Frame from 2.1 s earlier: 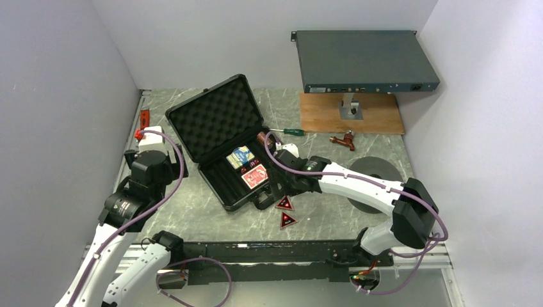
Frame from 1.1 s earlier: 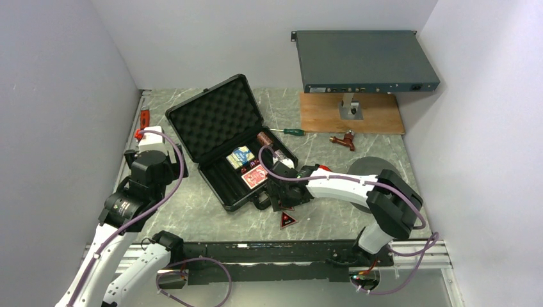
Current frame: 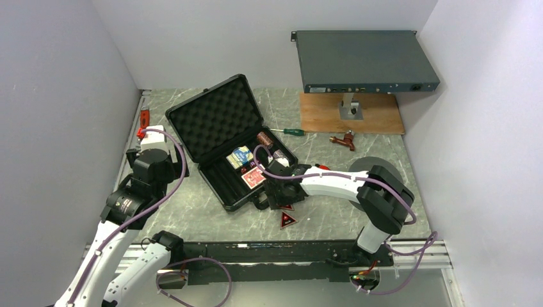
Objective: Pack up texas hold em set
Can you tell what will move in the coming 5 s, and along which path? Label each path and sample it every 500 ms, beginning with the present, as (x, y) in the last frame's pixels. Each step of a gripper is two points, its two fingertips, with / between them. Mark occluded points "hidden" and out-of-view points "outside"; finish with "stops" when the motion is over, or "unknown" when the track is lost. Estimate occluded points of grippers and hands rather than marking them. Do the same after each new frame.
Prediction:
robot's right gripper: (274, 207)/(291, 201) (274, 206)/(290, 201) (274, 207)/(290, 202) (275, 207)/(290, 202) (276, 207)/(290, 201) (281, 206)/(296, 201) (287, 201)/(302, 194) (284, 193)/(299, 185) (269, 176)/(283, 167) (254, 171)/(267, 161) (240, 170)/(252, 160)

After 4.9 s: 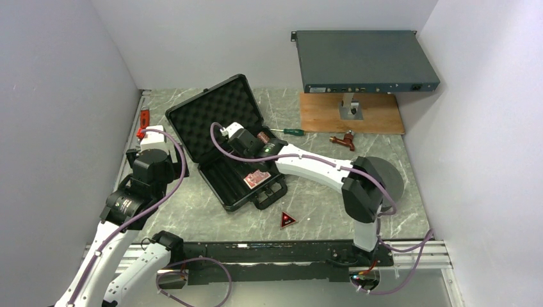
robot's right gripper: (241, 170)/(254, 160) (233, 173)/(245, 164) (233, 178)/(245, 169) (231, 177)/(243, 168) (232, 177)/(244, 168) (233, 177)/(245, 168) (233, 177)/(246, 168) (233, 179)/(249, 168) (231, 175)/(250, 163) (244, 170)/(265, 158) (267, 188)/(288, 177)

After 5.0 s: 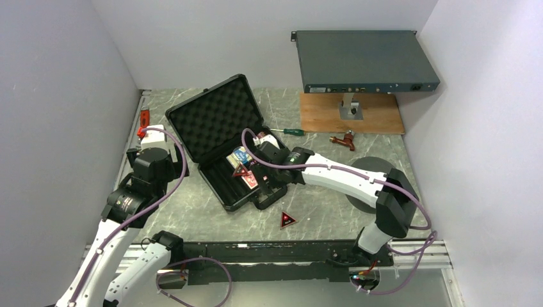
red and black triangular marker: (288, 220) (288, 220) (288, 220) (288, 220) (288, 220) (288, 220) (286, 220) (284, 220) (284, 217) (280, 206) hidden
robot's right gripper: (266, 187)/(288, 176) (277, 206)/(297, 197) (277, 213)/(302, 210) (279, 217)/(302, 220) (281, 218)/(301, 222) (279, 218)/(299, 221) (278, 219)/(298, 220) (279, 219)/(295, 219) (278, 218)/(294, 216) (272, 206)/(287, 199) (266, 179)/(280, 171)

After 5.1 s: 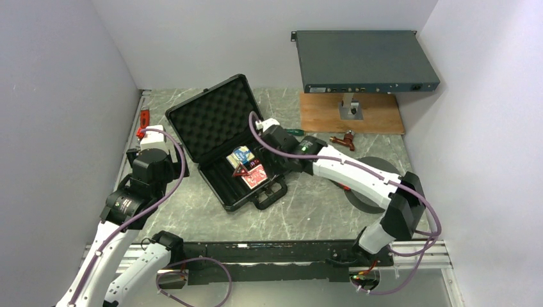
red and black triangular marker: hidden (276, 153) (268, 152) (262, 155) (257, 159) (256, 161) stops
robot's right gripper: (268, 170)/(283, 163) (268, 151)/(282, 144) (261, 150)/(275, 143) (256, 157)/(269, 151) (252, 159)/(266, 155) (253, 161)/(266, 158) (251, 163)/(266, 160) (251, 164)/(265, 162) (250, 165)/(264, 163) (249, 166)/(267, 164) (251, 161)/(270, 159)

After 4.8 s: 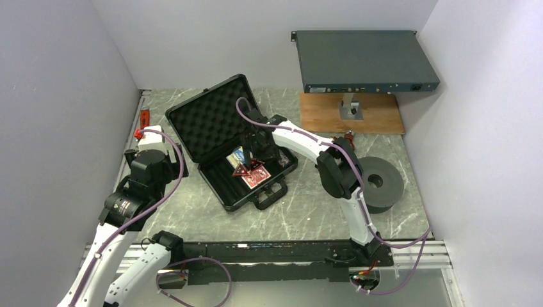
robot's right gripper: (249, 165)/(268, 162) (263, 153)/(270, 152) (268, 159)/(270, 159) (264, 162)/(265, 162) (261, 165)/(262, 164) (259, 166)/(261, 165) (253, 159)/(261, 157) (265, 151)/(266, 151) (270, 161)/(270, 161) (265, 163)/(266, 163) (266, 164)/(267, 164)

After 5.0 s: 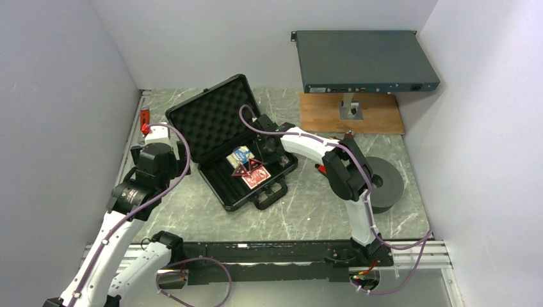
robot's left gripper: (154, 163)/(182, 159) (150, 162)/(179, 157) (153, 159)/(182, 155) (161, 140)/(191, 140) (148, 107)/(174, 102) (142, 86)/(162, 77) (154, 103)/(165, 96) (162, 104)/(169, 100) (175, 110)/(179, 108) (181, 101)/(185, 99) (183, 101)/(188, 99)
robot's right gripper: (267, 164)/(267, 164) (262, 149)/(277, 144) (266, 143)/(291, 137) (283, 165)/(306, 160) (284, 182)/(304, 178) (288, 193)/(307, 190) (290, 197)/(305, 195) (291, 197)/(304, 195) (289, 195)/(300, 194) (283, 192)/(293, 191) (278, 193)/(288, 192)

